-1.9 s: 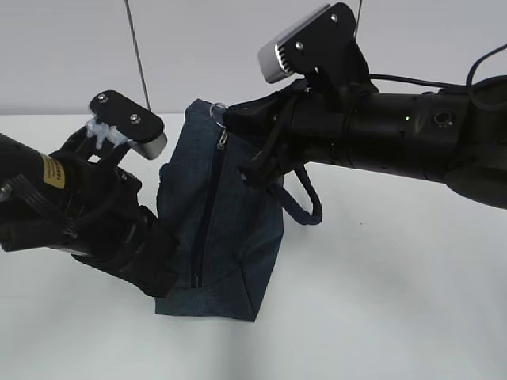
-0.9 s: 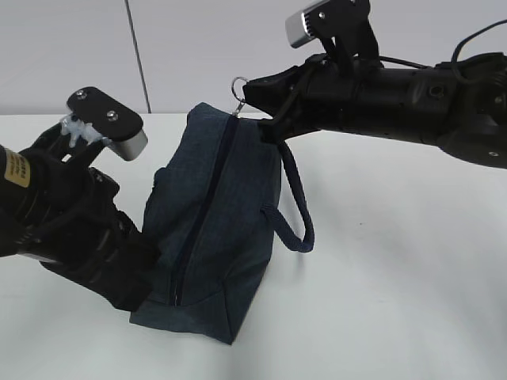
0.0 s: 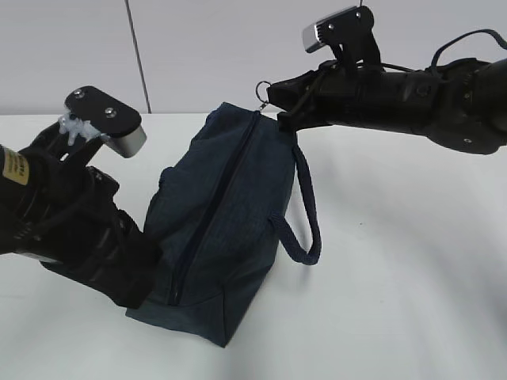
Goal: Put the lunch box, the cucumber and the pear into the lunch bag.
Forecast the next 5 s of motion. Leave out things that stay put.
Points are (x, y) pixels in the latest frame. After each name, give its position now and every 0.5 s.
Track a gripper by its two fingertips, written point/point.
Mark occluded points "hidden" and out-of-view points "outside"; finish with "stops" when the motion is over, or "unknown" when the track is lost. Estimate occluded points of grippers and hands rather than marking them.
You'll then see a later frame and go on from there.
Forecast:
dark blue lunch bag: (221, 226) (218, 227) (212, 230) (210, 230) (209, 230) (209, 230) (208, 230) (207, 231) (205, 233) (191, 230) (188, 228)
robot's left gripper: (157, 262)/(157, 262) (155, 262)/(155, 262) (151, 256)/(161, 265) (156, 225)/(176, 242) (132, 153)/(156, 167) (144, 113)/(172, 123) (181, 120)/(208, 128) (197, 122)/(223, 130) (199, 127)/(215, 132) (181, 134)/(200, 138) (165, 113)/(195, 115)
robot's right gripper: (279, 93)/(279, 93) (276, 97)/(276, 97) (265, 98)/(265, 98) (264, 100)/(264, 100) (264, 101)/(264, 101) (264, 101)/(264, 101) (263, 102)/(263, 102) (262, 104)/(262, 104) stops

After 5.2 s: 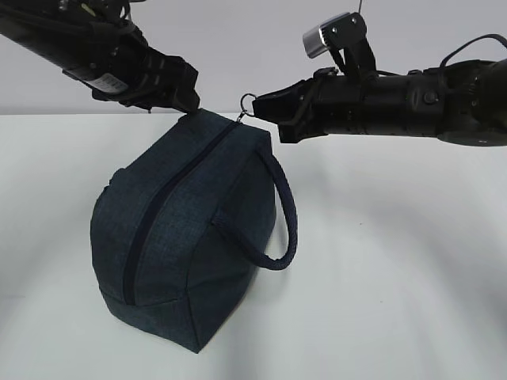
robot's left gripper: (166, 106)/(196, 108) (171, 120)/(199, 120) (186, 127)/(196, 126) (197, 130)/(199, 130) (198, 130)/(200, 130) (197, 126)/(199, 126) (199, 125)/(201, 125) (194, 120)/(196, 120) (195, 121)/(197, 121) (200, 119)/(202, 119) (204, 115)/(205, 115)
robot's right gripper: (261, 106)/(261, 106) (261, 106)/(261, 106) (261, 106)/(261, 106) (260, 105)/(260, 105) (265, 104)/(265, 104) (267, 110)/(267, 110) (270, 118)/(270, 118) (271, 115)/(271, 115) (272, 117)/(272, 117) (274, 125)/(274, 125) (273, 127)/(273, 127)

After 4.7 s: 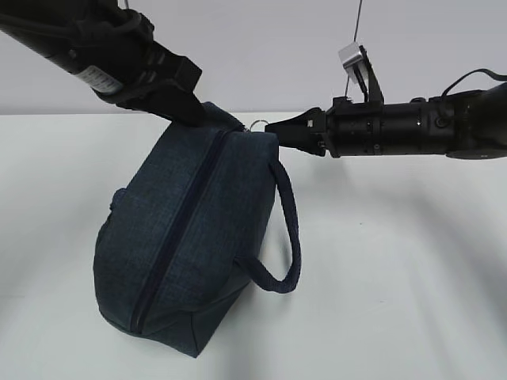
dark blue lunch bag: (193, 226) (192, 224) (201, 224) (201, 225) (201, 227) (203, 228) (205, 226) (200, 225) (193, 226) stops
robot's left gripper: (199, 119)/(201, 119) (205, 118)/(206, 118) (213, 120)/(214, 120) (217, 117)/(219, 117) (217, 116)/(218, 116) (230, 129)/(231, 129) (231, 124)/(232, 125) (225, 116)/(229, 117) (204, 94)/(229, 101) (121, 76)/(145, 78) (96, 101)/(120, 100)
robot's right gripper: (271, 133)/(271, 133) (270, 103)/(270, 103) (272, 107)/(272, 107) (276, 119)/(276, 119) (274, 124)/(274, 124) (274, 129)/(274, 129) (273, 131)/(280, 131) (276, 97)/(289, 98) (291, 76)/(305, 78) (293, 61)/(309, 67) (309, 56)/(326, 62)

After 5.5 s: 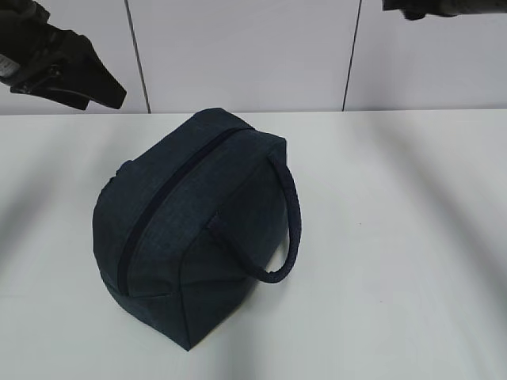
robot's left gripper: (97, 106)/(120, 104) (97, 106)/(120, 104) (97, 107)/(120, 104) (61, 125)/(89, 125) (9, 118)/(41, 120) outside outside stops
robot's right gripper: outside outside (423, 68)/(444, 65) (384, 65)/(403, 59) outside outside outside stops

